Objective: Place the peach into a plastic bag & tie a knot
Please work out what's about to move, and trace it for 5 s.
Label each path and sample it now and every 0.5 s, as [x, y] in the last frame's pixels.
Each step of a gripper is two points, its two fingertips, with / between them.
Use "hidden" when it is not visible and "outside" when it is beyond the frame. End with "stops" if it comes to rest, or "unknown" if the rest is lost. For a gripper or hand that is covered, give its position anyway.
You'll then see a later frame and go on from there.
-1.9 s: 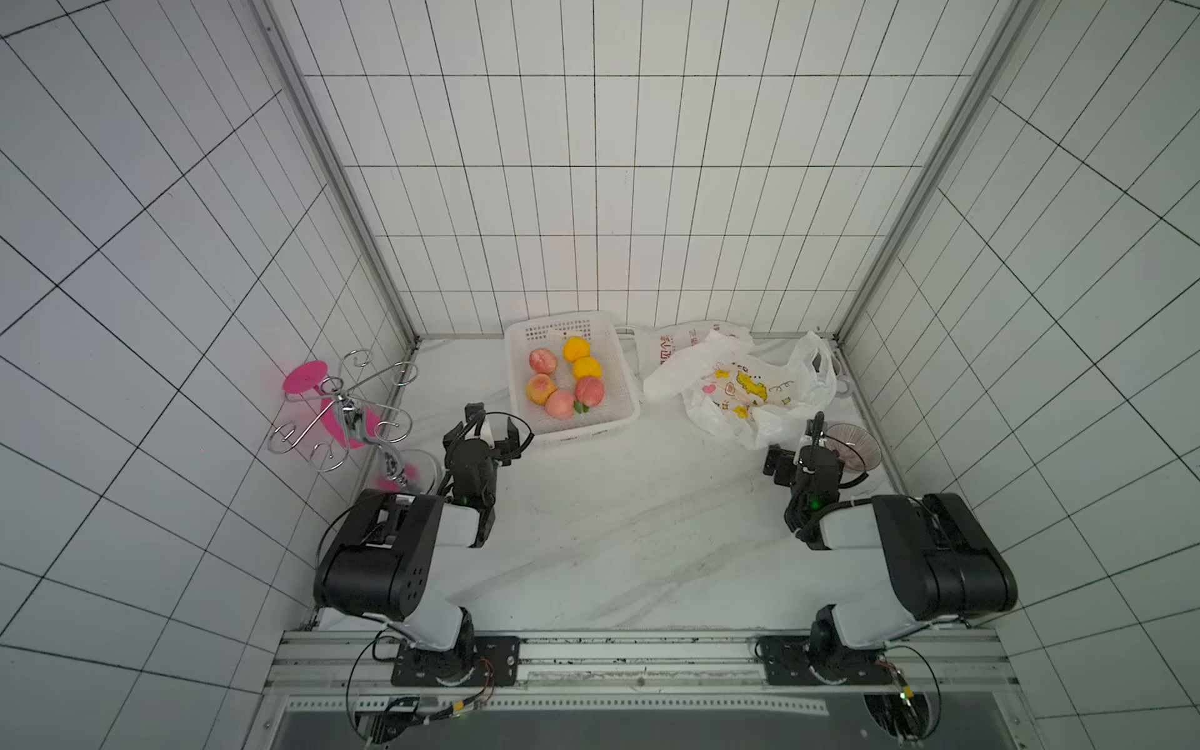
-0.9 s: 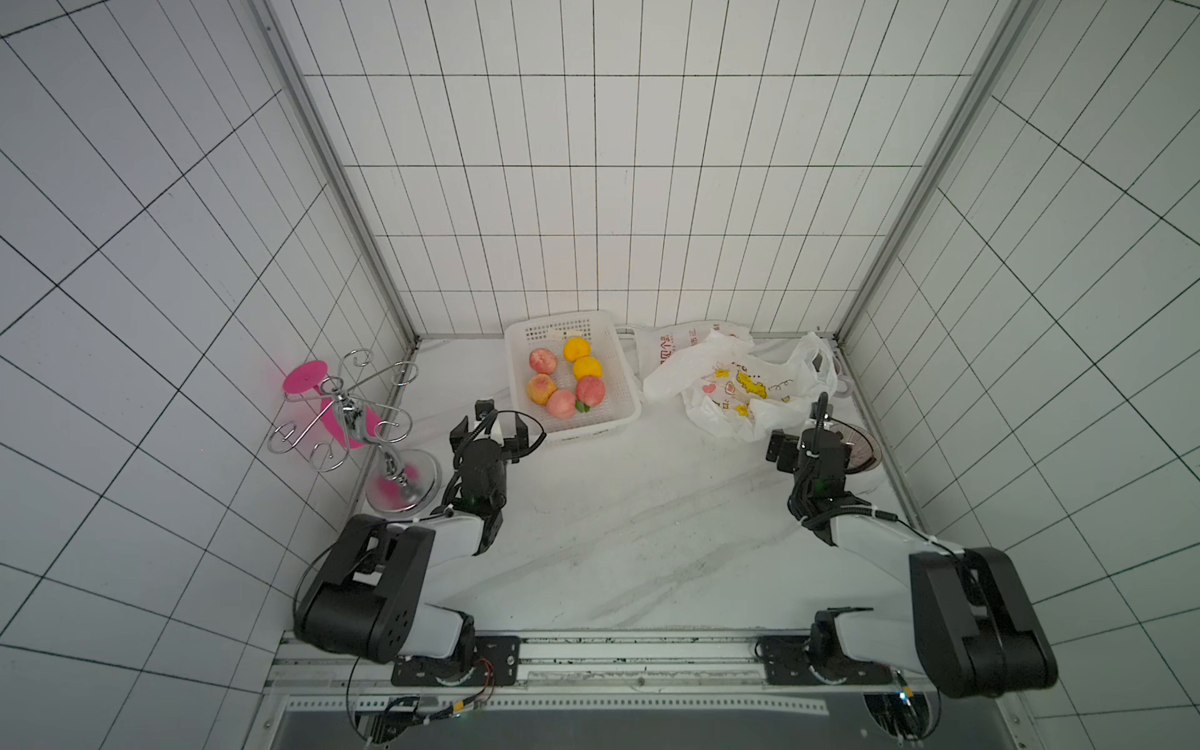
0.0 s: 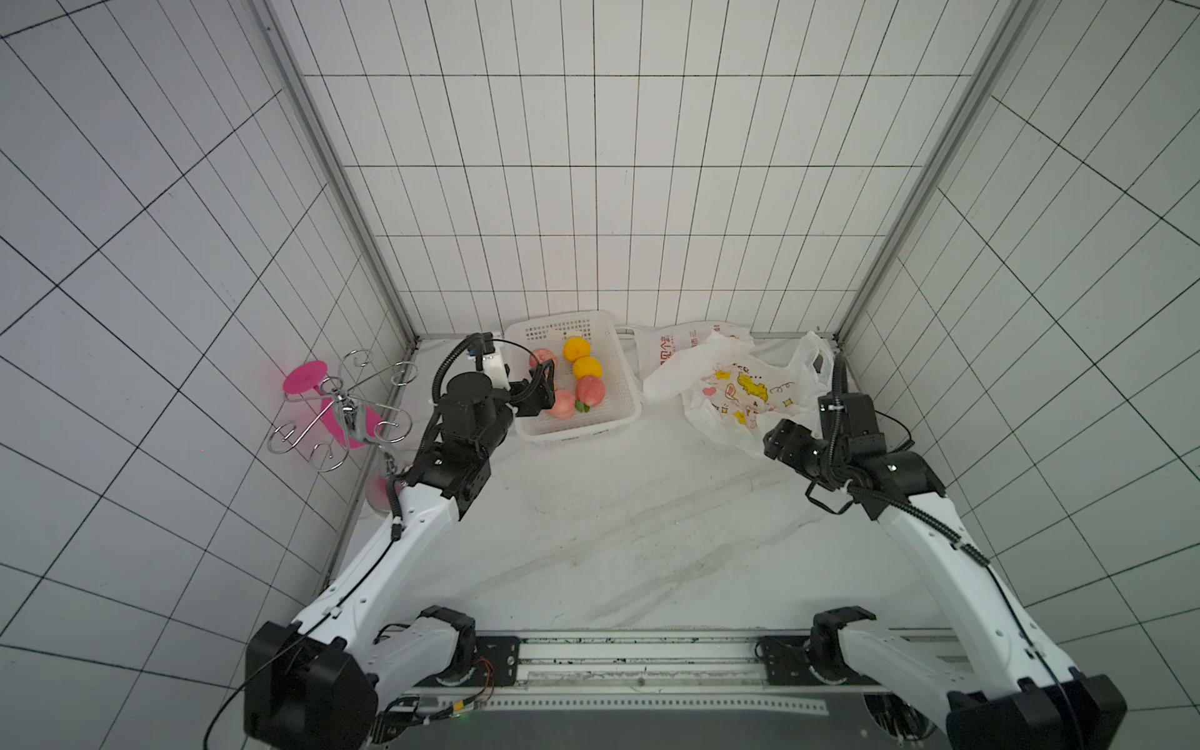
white plastic bag with red print: [690, 356] [690, 356] [694, 348] [699, 339] [743, 343] [718, 446] [724, 461] [723, 460] [722, 461] [696, 464] [653, 465]
robot's left gripper: [511, 368]/[552, 364] [556, 389]/[593, 393] [557, 392]/[596, 399] [558, 387]/[592, 390] [556, 377]/[584, 376] [563, 419]/[597, 421] [573, 473]/[609, 477] [589, 475]/[618, 481] [614, 467]/[614, 467] [596, 417]/[596, 417] [602, 412]/[602, 412]
robot's right gripper: [766, 437]/[803, 458] [708, 350]/[746, 371] [702, 339]/[720, 353] [728, 302]/[729, 302] [768, 313]/[769, 313] [783, 427]/[783, 428] [786, 452]/[787, 453] [784, 453]/[785, 453] [782, 455]/[783, 456] [781, 430]/[807, 441] [681, 434]/[710, 429]

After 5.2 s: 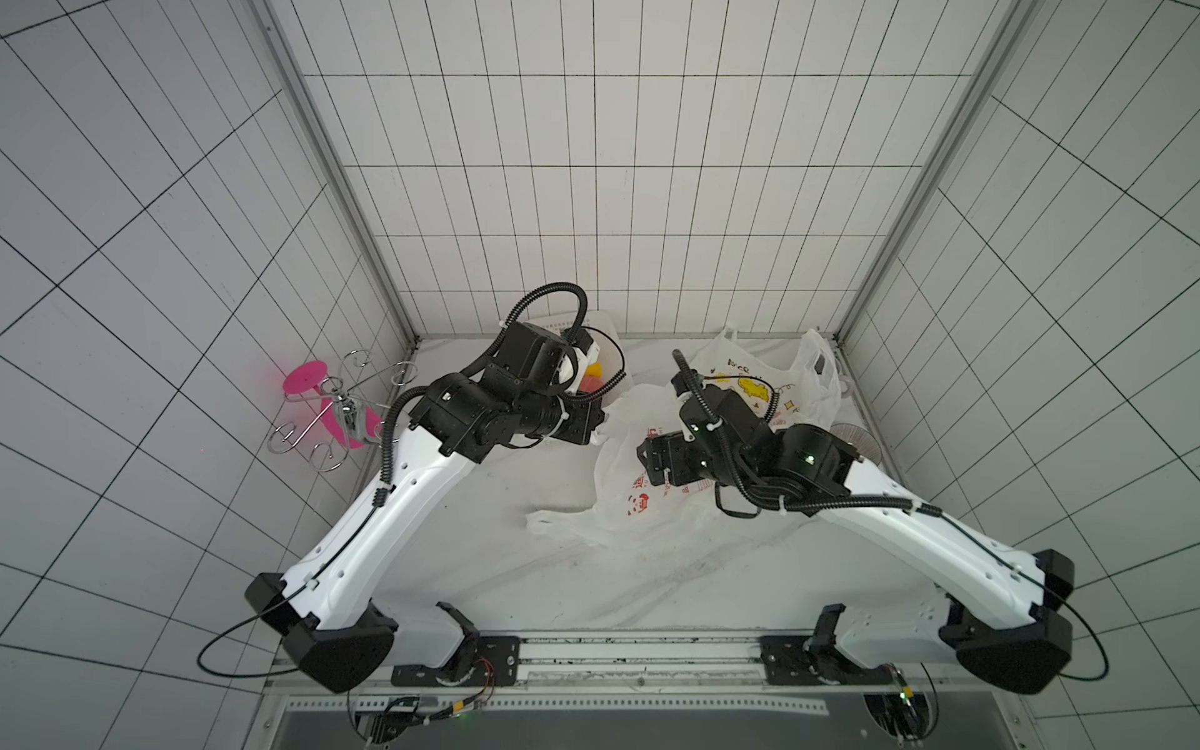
white plastic bag with red print: [636, 465] [651, 464] [667, 463] [679, 475] [668, 474] [659, 464] [669, 476] [675, 469] stops
pink peach: [589, 392] [589, 392] [589, 392] [589, 392] [589, 392] [589, 392] [589, 392] [589, 392] [589, 395] [591, 393] [630, 383]
robot's left gripper: [603, 419]/[603, 419] [605, 421]/[605, 421] [571, 392]/[611, 400] [603, 441]/[644, 460] [634, 452]/[642, 454] [612, 461]/[629, 467] [545, 406]/[575, 409] [577, 380]/[609, 387] [582, 386]/[608, 395] [589, 380]/[608, 386] [597, 329]/[620, 337]
robot's right gripper: [640, 451]/[687, 441] [616, 443]/[658, 441] [663, 431]/[665, 431] [686, 440]/[687, 440] [685, 430]/[686, 430] [721, 443]/[722, 443] [705, 454]/[706, 454] [716, 446]/[716, 446] stops

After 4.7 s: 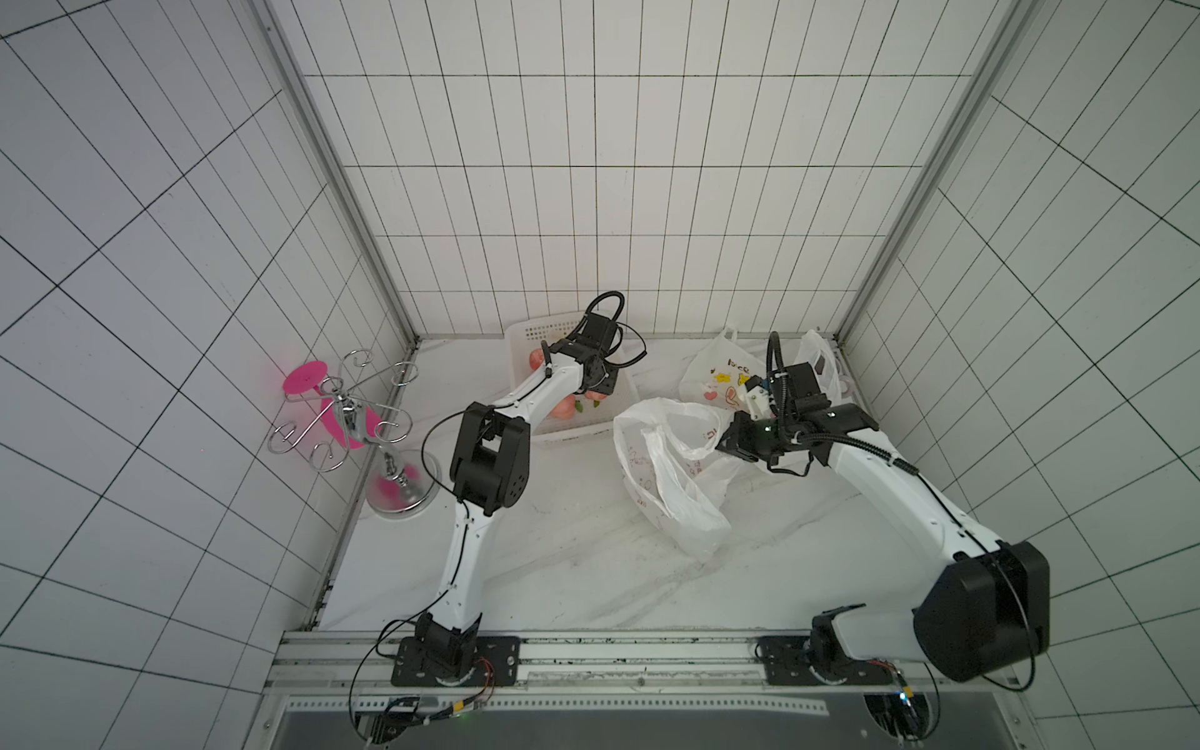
white plastic bag with red print: [675, 469] [664, 465] [667, 484] [671, 502] stops
pink peach: [593, 392] [654, 377] [662, 425] [670, 474] [671, 493] stops
yellow fruit: hidden hidden hidden hidden [587, 369] [587, 369] hidden hidden hidden [607, 382] [649, 435]
robot's left gripper: [592, 377]/[610, 382] [653, 357]/[671, 378] [692, 464]/[705, 484] [664, 451]/[681, 467] [651, 460]/[677, 495] [564, 360]/[600, 370] [566, 366]/[600, 375] [574, 367]/[603, 374] [582, 367]/[603, 371] [572, 364]/[597, 368] [650, 447]/[669, 466]
robot's right gripper: [714, 445]/[715, 445] [704, 449]/[705, 449] [699, 453]/[699, 453] [694, 456]/[695, 456] stops

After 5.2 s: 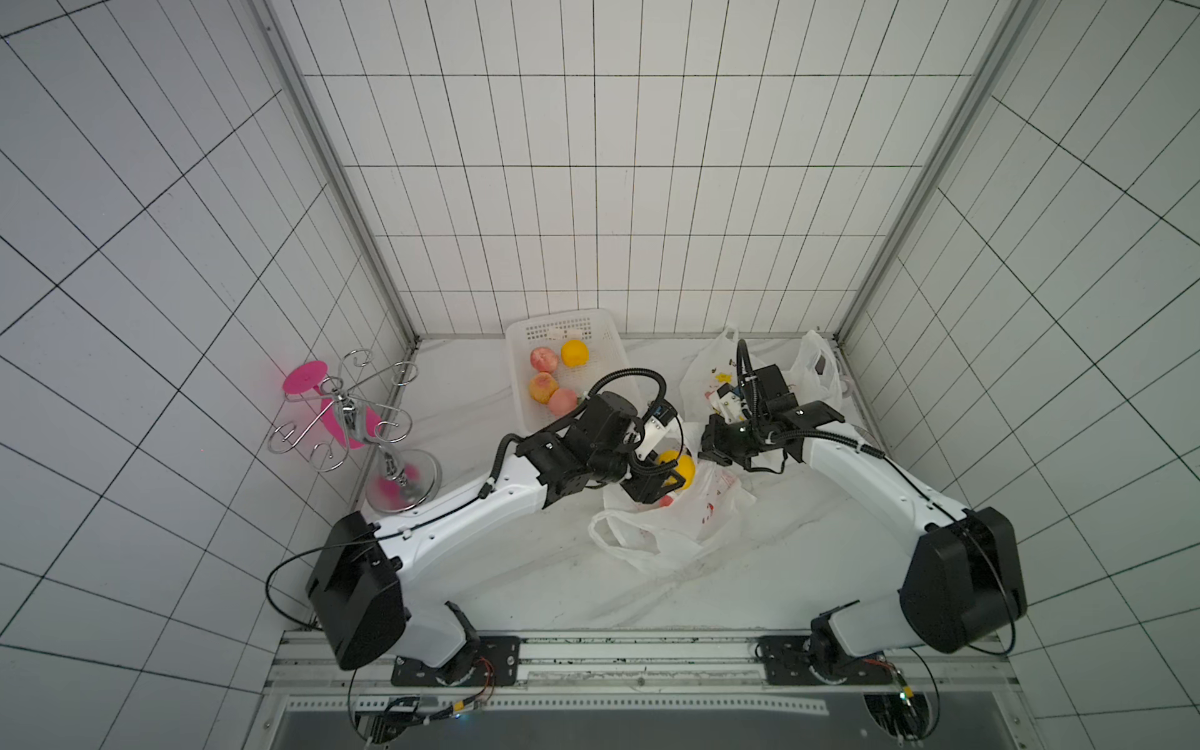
yellow fruit: [677, 471] [665, 469] [662, 471] [665, 472] [660, 483] [649, 499] stops
pink peach: [561, 403] [561, 403] hidden [561, 403] [561, 403] [561, 403] [561, 403] [561, 403] [582, 406] [634, 432] [664, 454]
robot's left gripper: [662, 463]/[681, 482] [644, 447]/[674, 475] [648, 451]/[661, 463] [659, 472]/[668, 480] [655, 427]/[669, 438] [556, 393]/[590, 401] [547, 392]/[579, 399] [560, 399]/[577, 402] [580, 388]/[600, 394] [656, 453]/[673, 467] [648, 438]/[674, 458]

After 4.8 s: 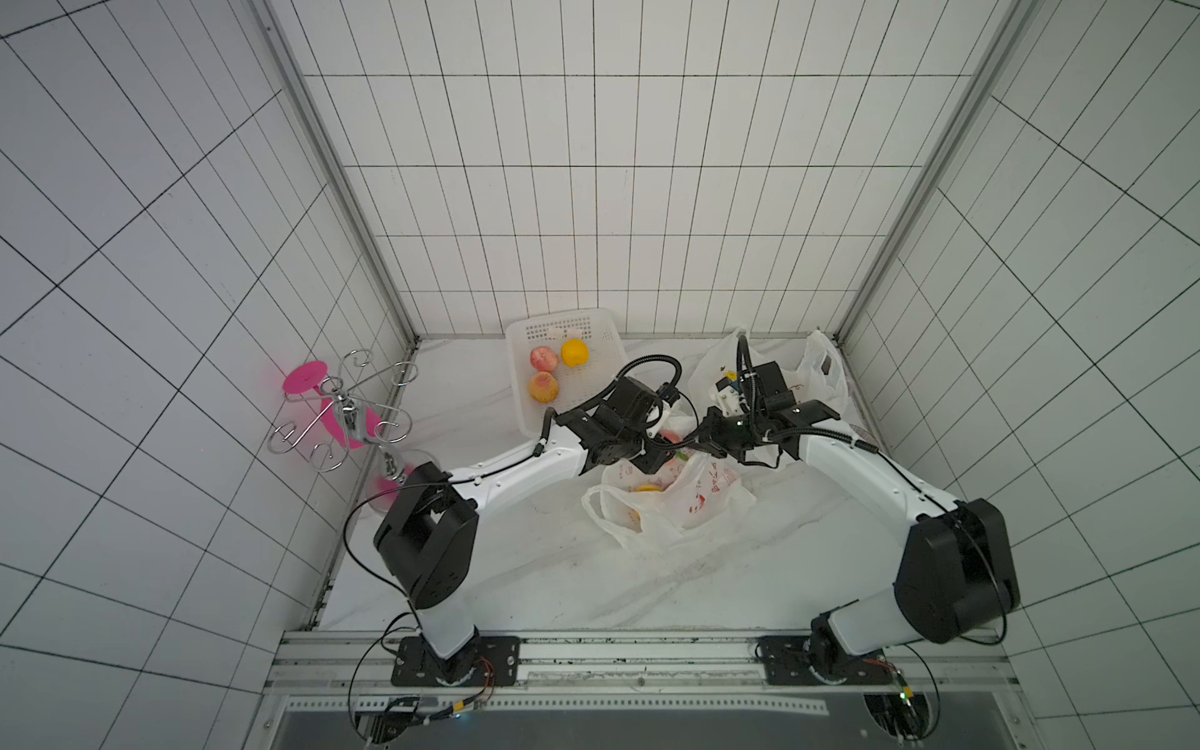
white plastic bag with red print: [668, 487] [666, 485] [666, 484] [667, 482] [659, 469] [652, 456] [651, 448] [651, 441] [653, 441] [661, 448] [635, 459]
pink peach: [666, 495] [666, 495] [666, 495] [663, 506] [648, 498] [637, 487] hidden hidden hidden [647, 499] [613, 503]
yellow fruit: [645, 497] [641, 503] [639, 504] [654, 514] hidden hidden hidden hidden hidden [624, 478] [588, 482]
pink peach: [666, 448] [660, 465] [656, 474] [656, 474] [649, 458] [645, 444] [650, 439] [654, 435] [657, 445] [669, 502] [642, 509]
robot's left gripper: [654, 442]/[672, 455] [652, 425]/[684, 452] [598, 438]/[628, 457] [629, 464]/[629, 464] [631, 453]/[631, 453] [626, 431]/[626, 431] [624, 425]/[624, 425] [625, 423]/[625, 423] [623, 420]/[623, 420] [594, 392]/[594, 392] [577, 436]/[578, 435]
robot's right gripper: [682, 444]/[683, 444] [682, 443]/[682, 443] [681, 443]/[682, 444] [686, 443]/[686, 444] [675, 403]/[676, 403] [695, 399]/[720, 404] [666, 461]/[692, 443] [589, 511]/[607, 485] [579, 503]/[590, 489] [685, 396]/[686, 395] [691, 419]/[692, 418]

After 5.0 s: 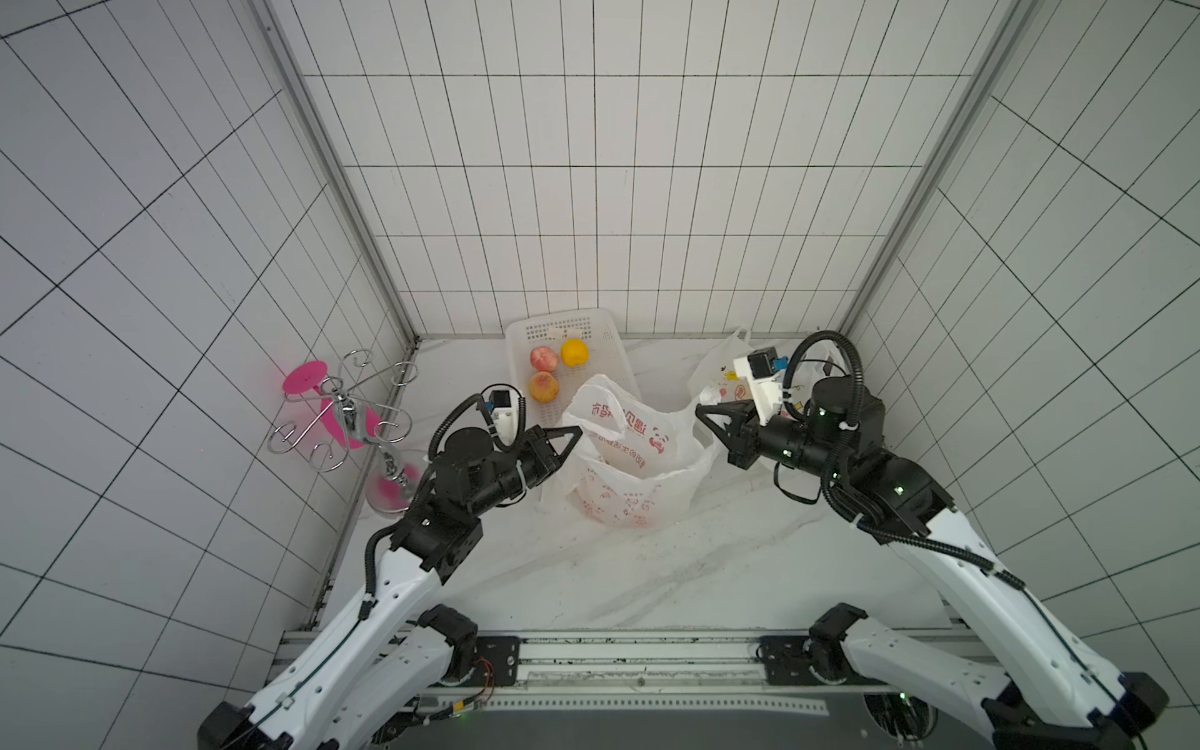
white plastic bag with red print: [636, 457] [621, 476] [623, 479] [626, 482] [632, 483] [633, 476] [626, 439] [628, 416] [625, 416] [619, 416] [612, 418]
pink peach: [613, 502] [609, 510] [608, 511] [607, 512] [621, 520] [618, 507] [604, 477] [607, 460] [604, 461] [598, 463] [594, 458]
pink peach: [641, 508] [647, 516] [645, 517] [641, 519] [645, 513] [641, 503] [636, 477] [641, 459] [637, 457] stops
robot's left gripper: [578, 430]/[579, 430] [538, 410]/[560, 408] [622, 460]/[638, 472] [594, 483]/[614, 505] [583, 480]/[599, 503] [626, 459]/[626, 459] [607, 345]/[607, 345] [582, 339]/[582, 339] [568, 313]/[568, 313] [575, 313]/[575, 313] [578, 313]/[578, 313]
robot's right gripper: [695, 412]/[696, 411] [660, 475]/[661, 475] [665, 467]/[665, 466] [667, 456]/[667, 456] [667, 454]/[668, 453] [684, 433]/[685, 432] [707, 367]/[708, 367] [713, 358]/[719, 360] [720, 377]/[744, 382] [654, 338]/[688, 323] [585, 328]/[605, 334]

